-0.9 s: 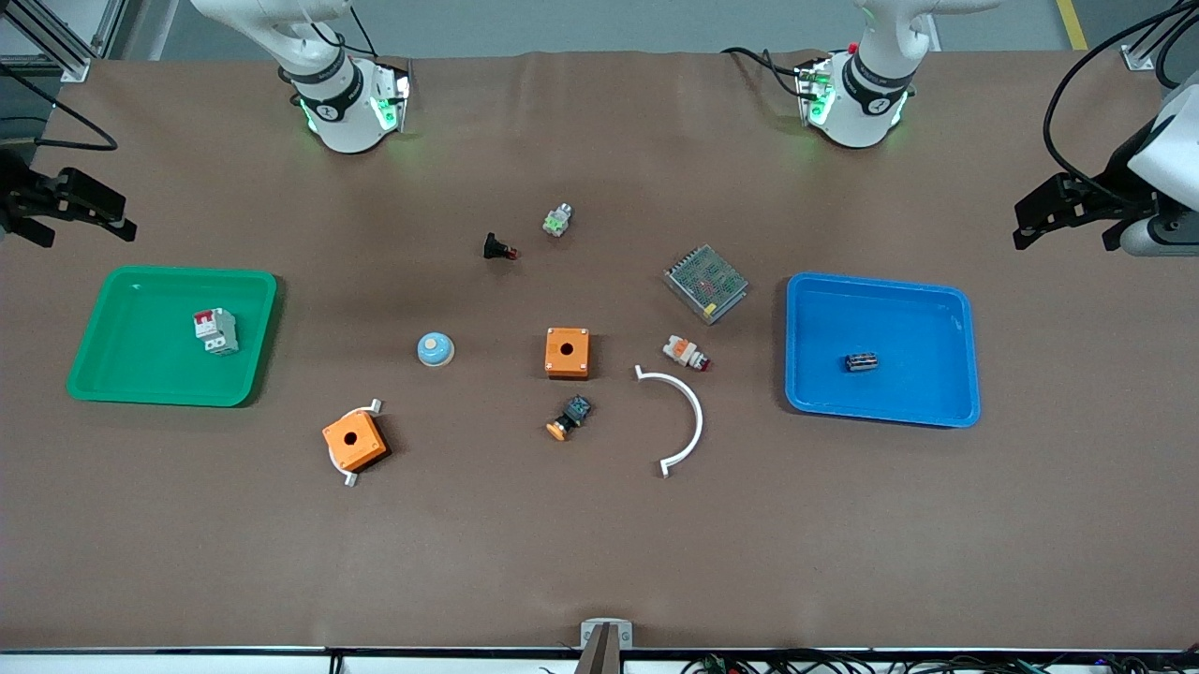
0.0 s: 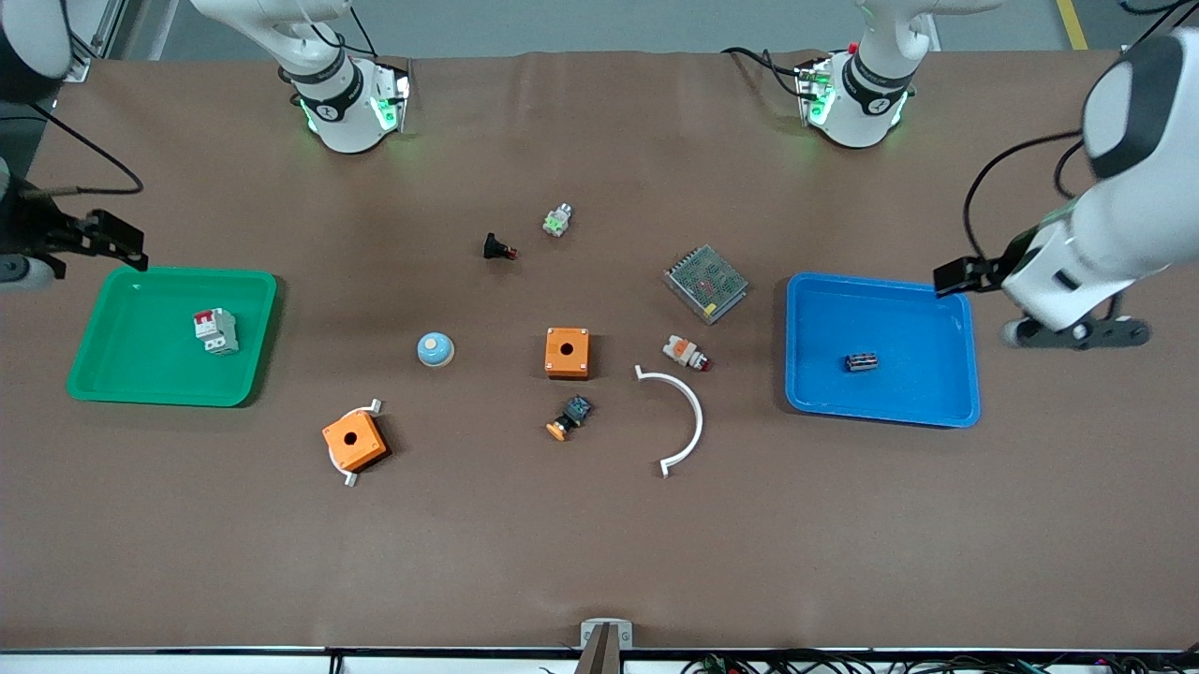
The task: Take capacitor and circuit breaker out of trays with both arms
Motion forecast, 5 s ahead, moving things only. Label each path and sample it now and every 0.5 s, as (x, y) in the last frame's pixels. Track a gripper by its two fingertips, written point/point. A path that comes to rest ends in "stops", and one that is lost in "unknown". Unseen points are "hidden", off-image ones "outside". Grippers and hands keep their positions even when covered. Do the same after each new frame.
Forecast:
white and red circuit breaker: (215, 331) (215, 331) (215, 331) (215, 331) (206, 334) (193, 337) (304, 353) (418, 369) (466, 385) stops
black cylindrical capacitor: (860, 361) (860, 361) (860, 361) (860, 361) (858, 373) (856, 387) (768, 401) (677, 416) (629, 414) (626, 425) (626, 427)
robot's left gripper: (941, 292)/(1011, 291) (882, 330)/(941, 330) (852, 351)/(903, 351) (840, 360)/(886, 360) (850, 359)/(876, 359) (847, 387)/(874, 384) (756, 420)/(782, 412) (673, 427)/(697, 415) (617, 422)/(640, 412) (606, 430)/(637, 418) (622, 446)/(663, 429)
robot's right gripper: (65, 271)/(142, 264) (108, 307)/(172, 295) (137, 321)/(189, 307) (172, 334)/(216, 321) (199, 333)/(221, 325) (173, 338)/(195, 330) (258, 354)/(283, 351) (404, 362)/(427, 364) (459, 377)/(480, 381) (452, 380)/(484, 386) (378, 365)/(433, 376)

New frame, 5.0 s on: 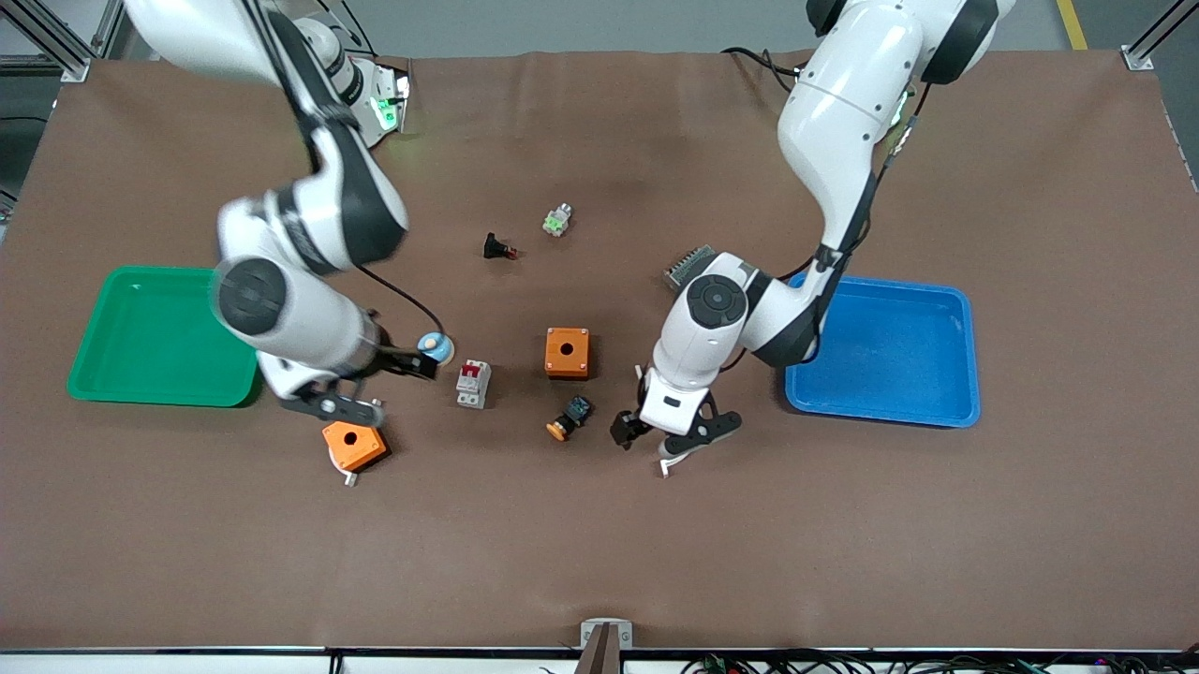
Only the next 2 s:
robot's left gripper: (626, 447)/(668, 430) (732, 438)/(785, 415) (865, 387)/(932, 373) (1002, 330)/(1080, 324) (1029, 276)/(1111, 272)
robot's right gripper: (370, 361)/(425, 372) (172, 298)/(240, 298) (72, 238)/(144, 236) (70, 222)/(142, 220) (65, 222)/(138, 221)

